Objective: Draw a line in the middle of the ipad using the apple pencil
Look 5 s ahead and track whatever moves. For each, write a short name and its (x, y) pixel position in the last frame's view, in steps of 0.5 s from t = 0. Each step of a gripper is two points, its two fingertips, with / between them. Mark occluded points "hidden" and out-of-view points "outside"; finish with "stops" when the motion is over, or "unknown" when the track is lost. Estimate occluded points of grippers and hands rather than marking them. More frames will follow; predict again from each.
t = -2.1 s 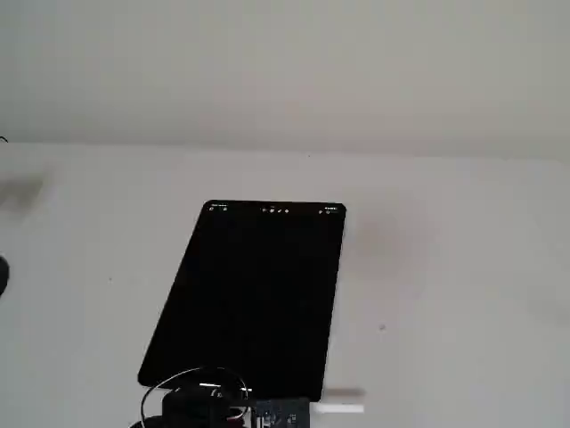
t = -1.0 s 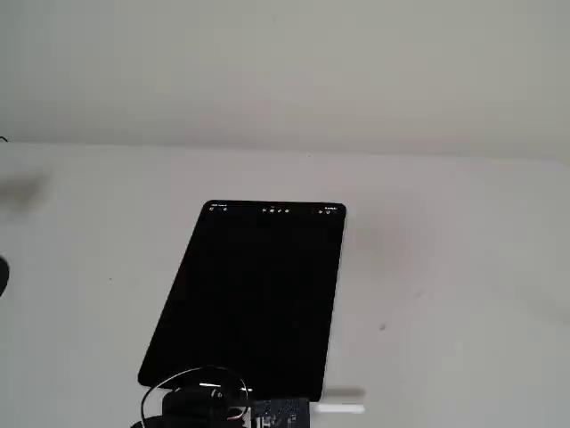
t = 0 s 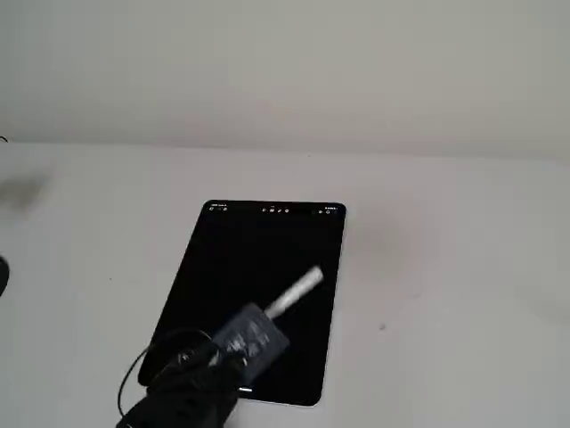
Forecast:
white Apple Pencil: (264, 317) (236, 249) (241, 220) (252, 208) (257, 204) (258, 207) (256, 216) (251, 233) (248, 246) stops
black robot gripper: (223, 341)/(231, 350) (221, 283)/(232, 287) (236, 254)/(248, 255) (249, 241)/(260, 241) (254, 236)/(265, 236) (255, 239)/(266, 239) (253, 250)/(264, 249) (248, 269)/(259, 268) (245, 284)/(256, 284) stops

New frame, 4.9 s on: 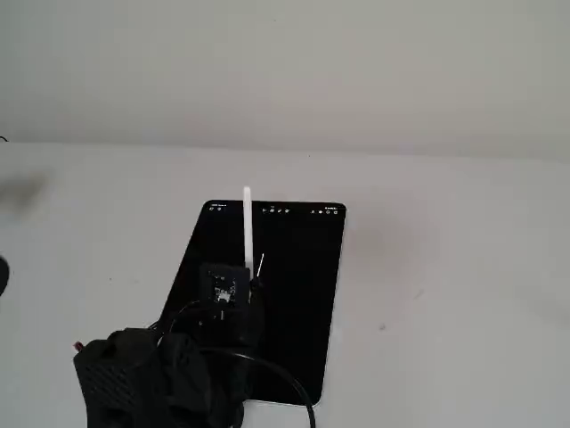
white Apple Pencil: (249, 245) (251, 237) (273, 202) (285, 275) (261, 350) (266, 391) (268, 405) stops
black robot gripper: (245, 284)/(256, 284) (244, 274)/(256, 276) (246, 235)/(256, 242) (230, 285)/(234, 297) (205, 348)/(206, 360) (210, 385)/(210, 397) (212, 398)/(212, 411) stops

